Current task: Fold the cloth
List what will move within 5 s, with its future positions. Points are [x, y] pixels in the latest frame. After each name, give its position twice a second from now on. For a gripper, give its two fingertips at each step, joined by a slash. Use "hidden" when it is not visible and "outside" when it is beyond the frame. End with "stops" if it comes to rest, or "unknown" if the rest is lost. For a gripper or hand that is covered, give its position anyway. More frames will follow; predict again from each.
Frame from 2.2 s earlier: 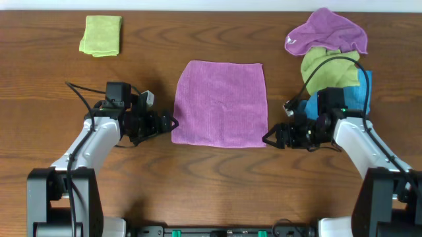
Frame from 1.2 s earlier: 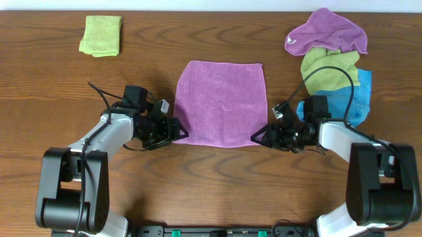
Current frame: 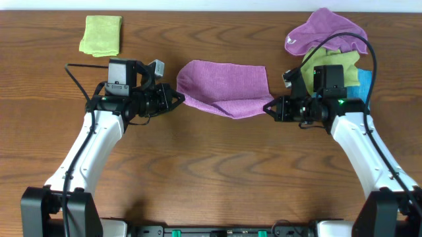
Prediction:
purple cloth: [224, 89] [223, 94] [222, 99] [221, 103] [219, 101] [219, 99] [218, 99] [218, 99] [220, 99] stops
robot's left gripper: [183, 98]/[183, 98] [177, 110]/[178, 110] [175, 140]/[176, 140] [171, 115]/[171, 114] [171, 98]/[172, 97] [171, 97]/[171, 96] [170, 103]/[171, 103] [172, 98]/[172, 98] [161, 107]/[180, 98] [169, 80]/[171, 79] [188, 90]/[188, 91]
robot's right gripper: [264, 108]/[264, 108] [268, 111]/[268, 111] [271, 133]/[271, 133] [269, 112]/[269, 112] [261, 97]/[261, 97] [259, 93]/[259, 93] [258, 104]/[258, 104] [260, 97]/[260, 97] [255, 97]/[273, 98] [270, 72]/[270, 72] [262, 93]/[262, 93]

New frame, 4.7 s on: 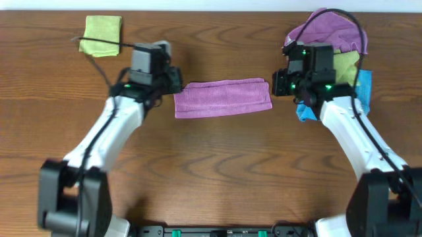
purple cloth: [223, 99] [223, 99] [222, 100] [214, 103] [212, 103] [212, 103] [212, 103] [212, 102] [212, 101] [208, 98] [206, 99]
robot's left gripper: [179, 76]/[180, 76] [187, 92]/[187, 92] [184, 99]/[185, 99] [173, 96]/[174, 96] [173, 99]/[174, 99] [173, 99]/[174, 99] [173, 98]/[174, 98] [174, 98]/[174, 98] [174, 99]/[175, 99] [175, 99]/[176, 99] [183, 99]/[184, 99]
robot's right gripper: [272, 77]/[272, 77] [263, 92]/[263, 92] [262, 102]/[262, 102] [249, 111]/[249, 111] [272, 92]/[297, 91] [256, 116]/[272, 117] [252, 111]/[265, 113] [242, 107]/[252, 110] [249, 105]/[249, 105] [238, 86]/[238, 86] [225, 94]/[225, 94]

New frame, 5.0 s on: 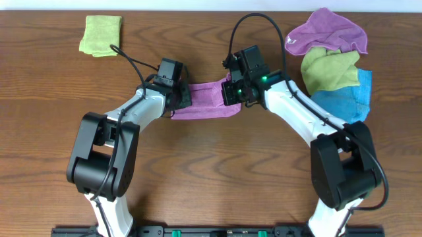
robot's left gripper: [183, 99]/[184, 99] [187, 99]/[187, 98] [186, 100]/[187, 100] [181, 100]/[181, 100] [177, 96]/[178, 96] [174, 96]/[174, 96] [174, 102]/[174, 102] [177, 106]/[177, 106] [177, 106]/[178, 106] [181, 104]/[182, 104] [184, 102]/[184, 102]
robot's right gripper: [225, 94]/[225, 94] [226, 94]/[226, 94] [226, 94]/[226, 94] [227, 96]/[227, 96] [227, 96]/[227, 96] [227, 96]/[227, 96] [227, 96]/[227, 96] [227, 96]/[227, 96] [215, 95]/[215, 95] [207, 94]/[207, 94] [208, 93]/[208, 93]

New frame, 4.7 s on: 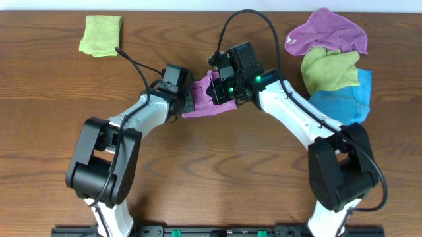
purple cloth: [208, 97] [199, 98] [190, 99] [176, 103] [166, 105] [183, 99] [217, 89] [221, 90] [218, 89] [211, 88] [205, 87]
robot's left gripper: [185, 103]/[185, 103] [177, 91]/[178, 91] [123, 84]/[124, 83] [120, 96]/[121, 96] [119, 99]/[119, 99] [116, 105]/[117, 105] [162, 90]/[162, 90] [190, 99]/[191, 99] [181, 93]/[181, 93] stops
robot's right gripper: [207, 92]/[207, 92] [208, 93]/[208, 93] [197, 93]/[197, 93] [188, 95]/[188, 95] [179, 98]/[179, 98] [213, 85]/[213, 85] [256, 77]/[256, 77] [256, 80]/[256, 80] [256, 80]/[256, 80] [244, 72]/[244, 72] [210, 69]/[210, 69]

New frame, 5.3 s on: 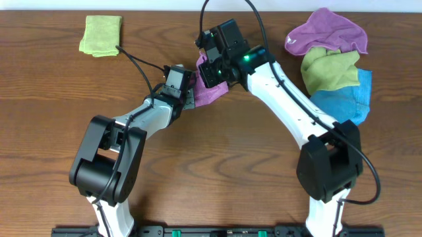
robot's left gripper: [182, 95]/[182, 94] [134, 53]/[134, 53] [92, 91]/[94, 90] [97, 94]/[101, 92] [115, 108]/[116, 107] [129, 107]/[130, 107] [131, 105]/[135, 104] [154, 102]/[170, 97] [162, 100]/[178, 92] [164, 101]/[181, 93] [168, 102]/[185, 93]
robot's right gripper: [204, 72]/[204, 72] [204, 74]/[204, 74] [186, 87]/[186, 87] [167, 105]/[185, 91] [197, 86]/[197, 86] [188, 101]/[188, 101] [186, 79]/[205, 67] [242, 63]/[242, 63] [230, 79]/[230, 79] [225, 83]/[225, 83] [221, 88]/[221, 88]

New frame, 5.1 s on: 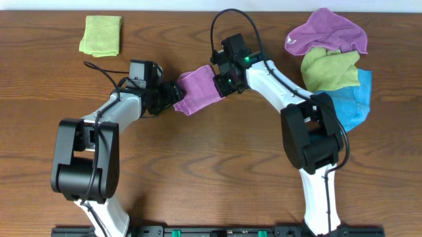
purple cloth: [198, 90] [195, 90] [195, 88] [188, 88] [181, 88] [179, 88] [179, 88] [182, 90] [185, 92] [176, 61] [112, 22]
robot's left gripper: [170, 101]/[186, 92] [176, 98]/[186, 91] [181, 88]/[182, 88] [168, 95]/[181, 86] [155, 91]/[167, 82] [152, 91]/[165, 81] [146, 91]/[162, 81] [163, 86]/[175, 77] [179, 91]/[179, 91] [174, 63]/[174, 63] [98, 8]/[99, 7]
robot's right gripper: [220, 88]/[220, 88] [213, 91]/[213, 91] [212, 93]/[212, 93] [216, 88]/[216, 88] [214, 83]/[214, 83] [214, 83]/[214, 83] [214, 83]/[214, 83] [209, 81]/[209, 81] [198, 87]/[198, 87] [226, 72]/[226, 72] [233, 75]/[233, 75]

